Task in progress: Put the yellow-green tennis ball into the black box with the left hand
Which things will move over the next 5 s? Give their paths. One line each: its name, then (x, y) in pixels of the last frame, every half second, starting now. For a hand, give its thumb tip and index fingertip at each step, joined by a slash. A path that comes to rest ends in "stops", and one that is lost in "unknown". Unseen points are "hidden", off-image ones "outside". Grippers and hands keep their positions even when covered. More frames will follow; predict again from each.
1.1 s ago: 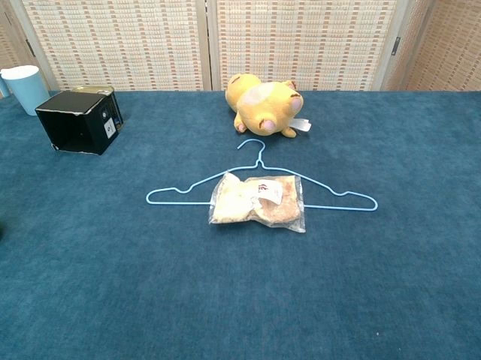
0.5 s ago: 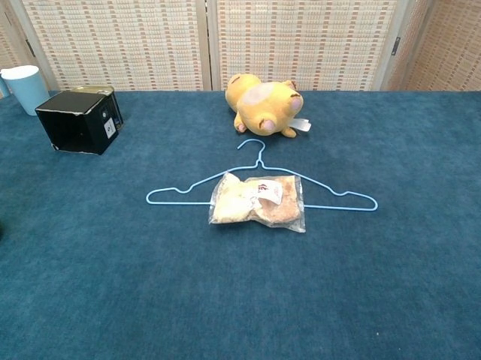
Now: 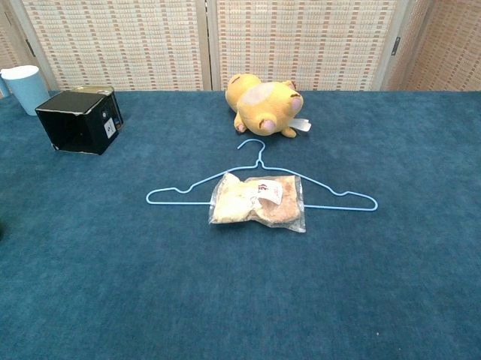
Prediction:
yellow-green tennis ball: hidden hidden hidden hidden hidden hidden (0, 218) (1, 214) (9, 210) (21, 201) (32, 192)
left robot hand: outside outside outside outside outside outside outside outside outside (17, 229)/(13, 223) (35, 221)/(28, 218)

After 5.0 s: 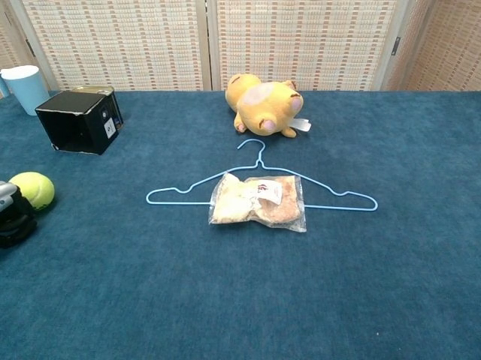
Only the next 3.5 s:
yellow-green tennis ball: (32, 192) (47, 174) (60, 157) (76, 141) (80, 132) stops
left robot hand: (35, 221)/(28, 218) (53, 196)/(47, 193) (69, 179)/(66, 176) (79, 169)/(84, 160) (80, 163)/(92, 137) (64, 169)/(78, 141) (41, 172)/(56, 143) outside

